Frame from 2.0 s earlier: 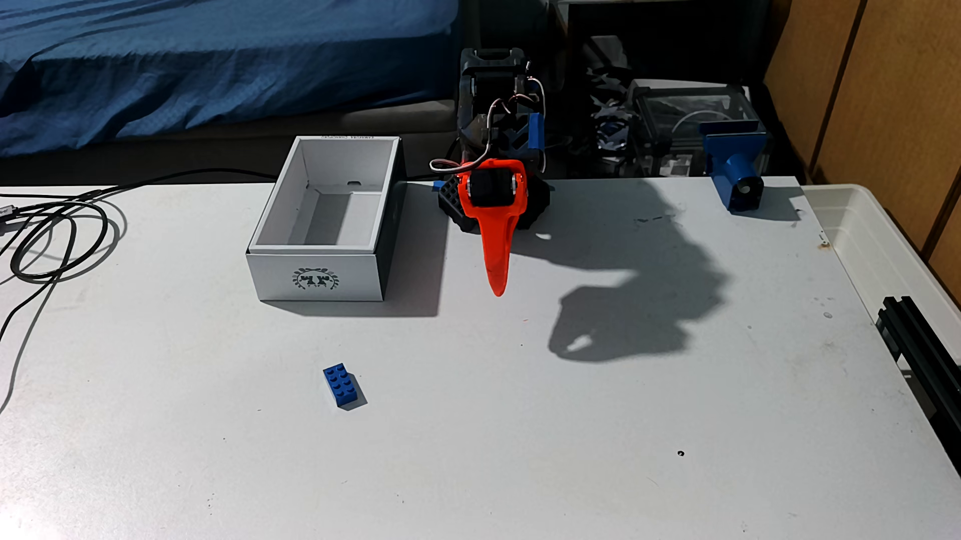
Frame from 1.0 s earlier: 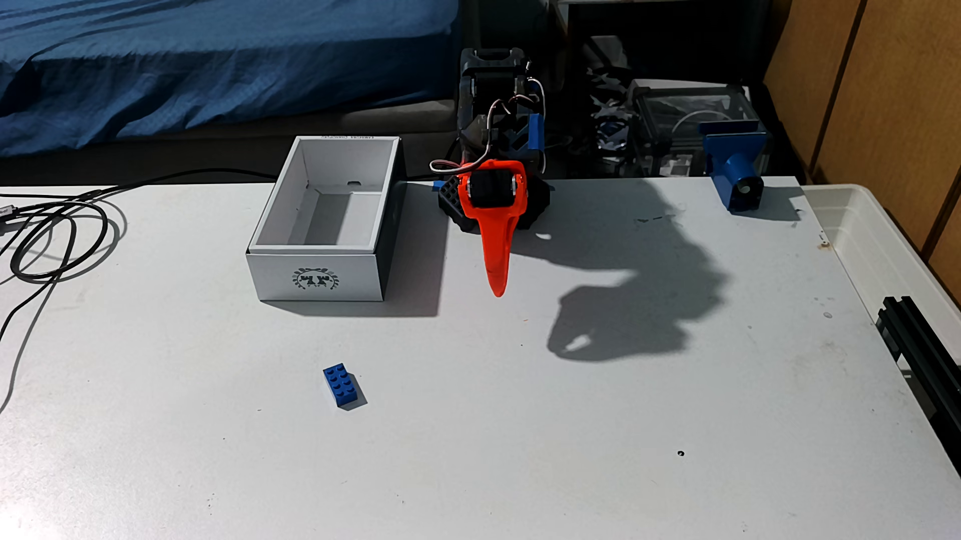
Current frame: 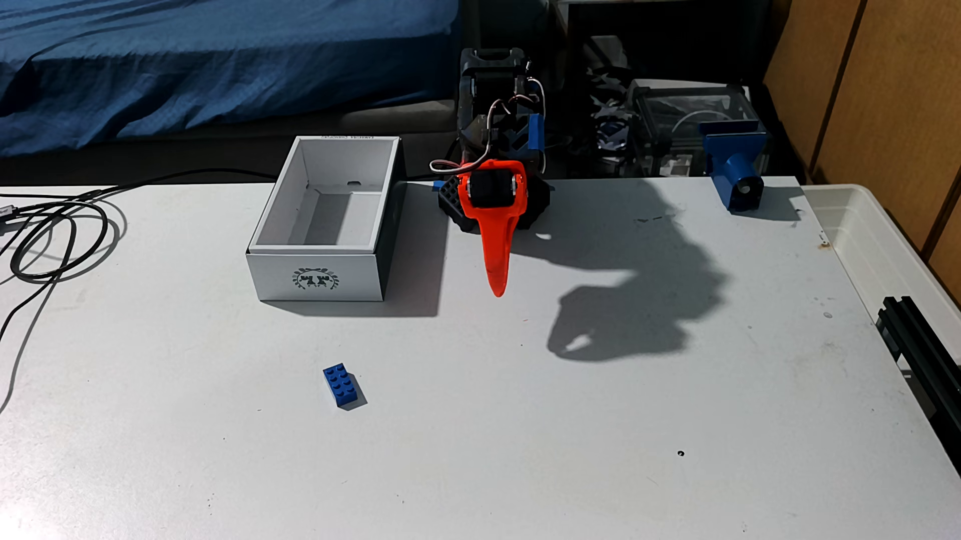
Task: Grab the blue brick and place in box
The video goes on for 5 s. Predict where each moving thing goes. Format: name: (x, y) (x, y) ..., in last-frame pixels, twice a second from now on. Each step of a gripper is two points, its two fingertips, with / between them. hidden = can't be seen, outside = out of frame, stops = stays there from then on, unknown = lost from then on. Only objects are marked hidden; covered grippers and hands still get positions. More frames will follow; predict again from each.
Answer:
gripper: (499, 296)/(499, 296) (499, 296)/(499, 296) (499, 296)/(499, 296) (461, 288)/(461, 288) (350, 204)/(350, 203) (320, 229)/(320, 229) (339, 268)/(339, 269) (355, 312)/(355, 312) (369, 336)/(345, 346) (341, 329)/(314, 339) (322, 334)/(276, 345)

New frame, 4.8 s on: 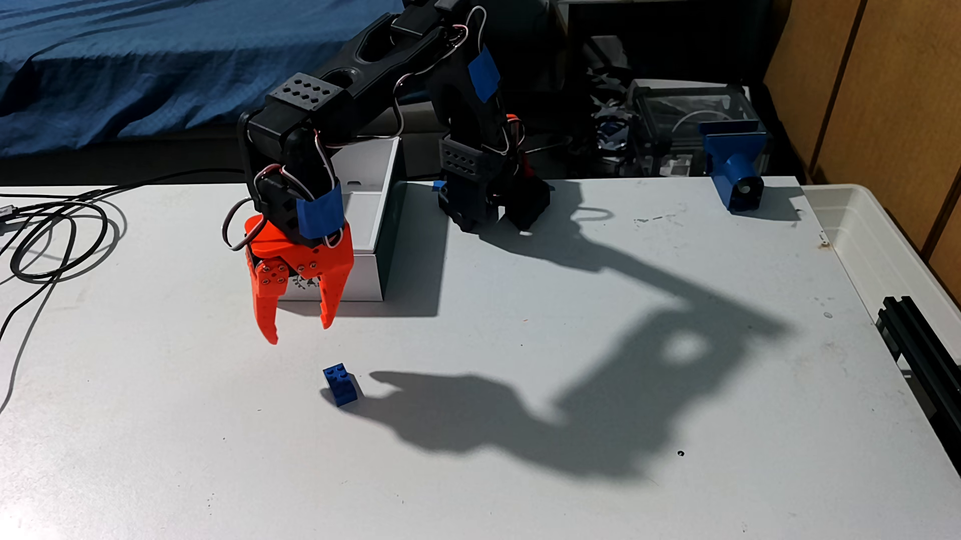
blue brick: (339, 384) (339, 384) (339, 384) (339, 384) (339, 384) (339, 384) (338, 379) (331, 353) (324, 327) (295, 262) (283, 185)
gripper: (320, 333)/(291, 341) (350, 355)/(302, 370) (374, 367)/(316, 386) (362, 378)/(319, 391) (361, 387)/(319, 401) (357, 385)/(316, 399) (359, 383)/(319, 398) (357, 384)/(340, 390) (364, 376)/(355, 380) (302, 259)/(292, 262) (290, 182)/(282, 185)

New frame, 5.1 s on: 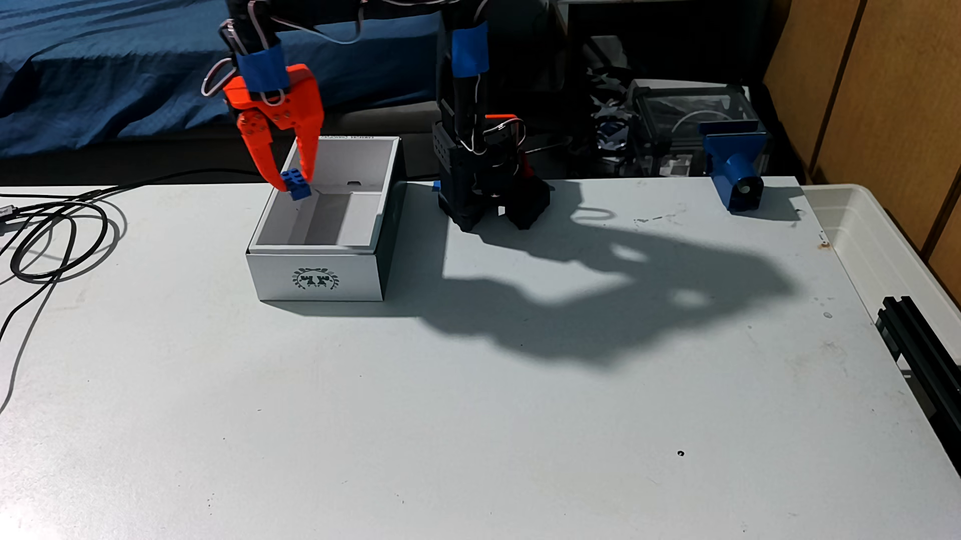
blue brick: (296, 185) (317, 179) (320, 241) (326, 241) stops
gripper: (302, 185)/(293, 187) (319, 181)/(311, 182) (308, 184)/(279, 186) (307, 225)/(297, 225) (362, 313)/(354, 311) (469, 320)/(464, 318) (506, 299)/(504, 296) (503, 292)/(501, 291) stops

